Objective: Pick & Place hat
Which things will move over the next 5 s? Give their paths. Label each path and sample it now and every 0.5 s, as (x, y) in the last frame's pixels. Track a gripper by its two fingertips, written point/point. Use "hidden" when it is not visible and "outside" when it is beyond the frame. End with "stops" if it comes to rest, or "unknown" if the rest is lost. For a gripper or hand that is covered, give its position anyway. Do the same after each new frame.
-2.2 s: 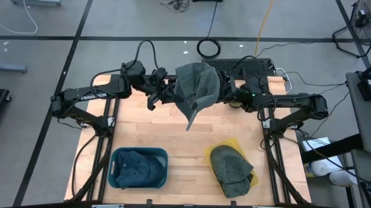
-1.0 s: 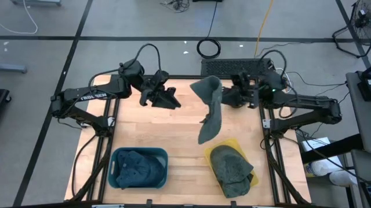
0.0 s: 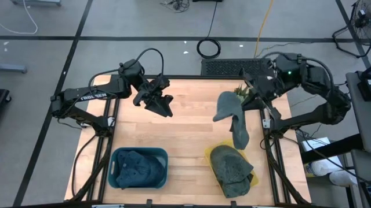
gray-green baseball cap: (234, 116) (242, 135) (242, 147) (237, 154) (232, 161) (230, 164) (231, 165) (231, 165) (231, 164) (230, 162) (229, 162)
robot's left gripper: (171, 116)/(166, 116) (171, 116)/(166, 116) (173, 114)/(169, 114) (177, 111)/(173, 110) (177, 114)/(174, 113) stops
robot's right gripper: (238, 111)/(238, 111) (244, 129)/(244, 129) (243, 144)/(243, 144) (238, 152)/(238, 152) (231, 161)/(231, 161) (231, 168)/(231, 168) (225, 162)/(225, 162) (225, 161)/(225, 161) (225, 163)/(223, 161) (227, 166)/(220, 157) (229, 164)/(221, 151)

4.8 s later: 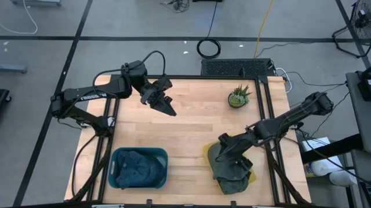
robot's left gripper: (175, 116)/(172, 115) (176, 114)/(173, 113) (171, 104)/(164, 107) (160, 102)/(155, 107) (148, 104)/(146, 109) (148, 110)/(147, 114) (141, 111)/(139, 115) (140, 114)/(138, 118) (145, 122)/(144, 126) stops
robot's right gripper: (229, 166)/(220, 155) (223, 157)/(217, 142) (236, 130)/(232, 113) (245, 127)/(240, 111) (243, 126)/(238, 113) (241, 126)/(238, 114) (252, 120)/(249, 108) (252, 118)/(251, 105) (238, 126)/(238, 114) (234, 128)/(235, 118) (234, 122)/(237, 112)

